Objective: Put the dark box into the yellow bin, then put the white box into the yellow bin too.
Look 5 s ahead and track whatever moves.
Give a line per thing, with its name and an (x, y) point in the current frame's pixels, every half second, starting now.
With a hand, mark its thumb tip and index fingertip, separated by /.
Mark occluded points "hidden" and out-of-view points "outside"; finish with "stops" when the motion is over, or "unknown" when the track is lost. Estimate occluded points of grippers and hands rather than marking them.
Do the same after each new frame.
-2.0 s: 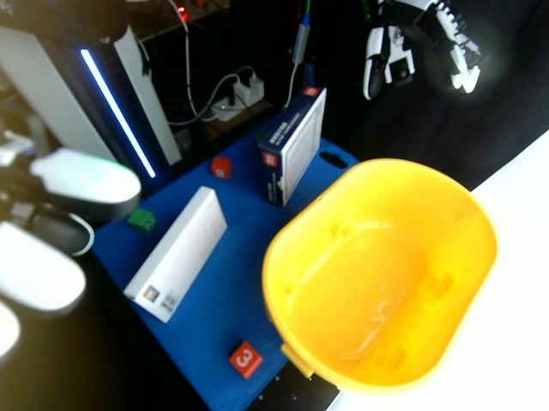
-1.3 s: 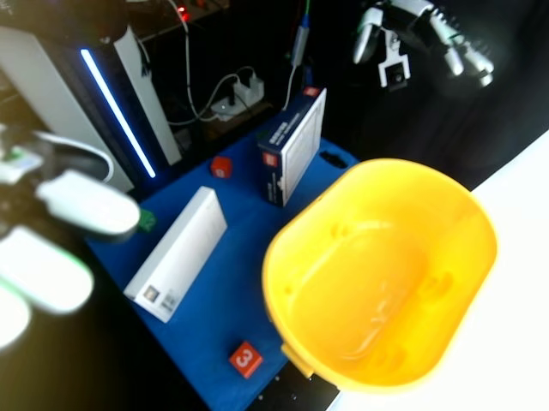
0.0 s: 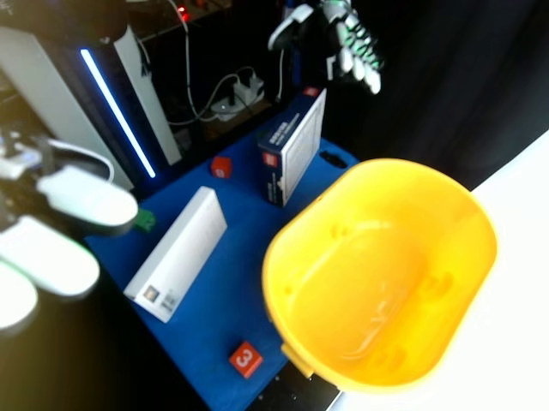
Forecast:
dark blue calculator box: (293, 146) (293, 146) (293, 146) (290, 143) (291, 129) (317, 89) (351, 41) (387, 17) (404, 65) (423, 98) (410, 109)
left robot hand: (110, 176)/(136, 212) (111, 179)/(137, 216) (112, 183)/(142, 214) (112, 183)/(139, 218) (112, 184)/(139, 218) (114, 184)/(146, 217) (126, 179)/(170, 207) (137, 181)/(184, 208) (139, 181)/(196, 210) (167, 204)/(251, 192) (167, 198)/(252, 183)
right robot hand: (270, 48)/(346, 71) (262, 71)/(334, 103) (268, 93)/(335, 122) (287, 102)/(314, 134) (301, 92)/(311, 118) (323, 48)/(342, 71) (350, 12)/(371, 27) outside (413, 14)/(456, 34) (427, 26)/(475, 46) (399, 38)/(465, 48)

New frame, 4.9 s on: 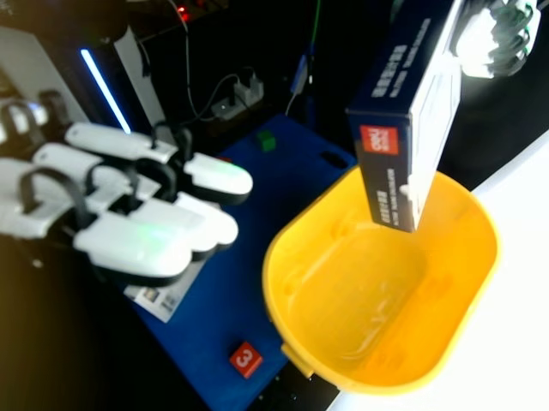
dark blue calculator box: (410, 107) (410, 116) (401, 300) (391, 319) stops
left robot hand: (167, 199)/(251, 184) (167, 197)/(253, 181) (169, 203)/(254, 188) (168, 204)/(253, 188) (159, 190)/(238, 191) (146, 167)/(214, 194) (149, 177)/(222, 199) (151, 194)/(226, 221) (154, 212)/(223, 245) (158, 223)/(211, 253) (162, 235)/(199, 261)
right robot hand: (403, 36)/(459, 51) (383, 45)/(488, 35) (386, 68)/(495, 34) (396, 59)/(490, 24) (388, 57)/(483, 36) (369, 63)/(476, 63) (369, 71)/(477, 69) (370, 76)/(477, 73) (369, 79)/(476, 75) (367, 80)/(475, 78) (365, 82)/(473, 80)

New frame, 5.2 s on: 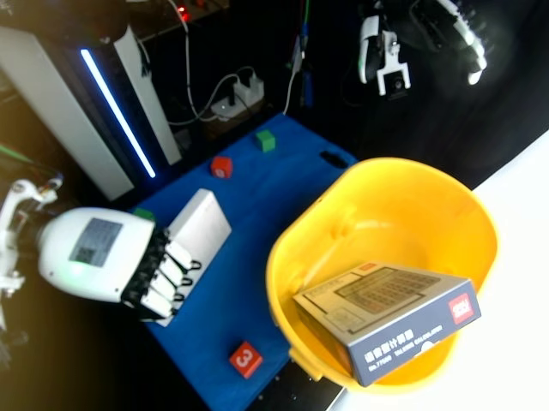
white box: (179, 257) (184, 248) (189, 239) (196, 229) (199, 215) (197, 199) (202, 191) (215, 193) (252, 191) (300, 191) (353, 203)
left robot hand: (163, 240)/(194, 264) (165, 230)/(198, 252) (166, 220)/(202, 240) (167, 209)/(207, 225) (166, 196)/(211, 203) (160, 185)/(214, 176) (160, 181)/(228, 155) (173, 184)/(256, 147) (212, 193)/(303, 150) (250, 198)/(362, 135) (252, 182)/(428, 61)
right robot hand: (364, 82)/(473, 81) (361, 87)/(469, 88) (359, 91)/(465, 95) (358, 97)/(462, 102) (358, 103)/(459, 109) (357, 107)/(459, 113) (357, 107)/(457, 107) (352, 108)/(444, 94) (348, 108)/(442, 88) (346, 108)/(443, 84) (347, 108)/(444, 84)

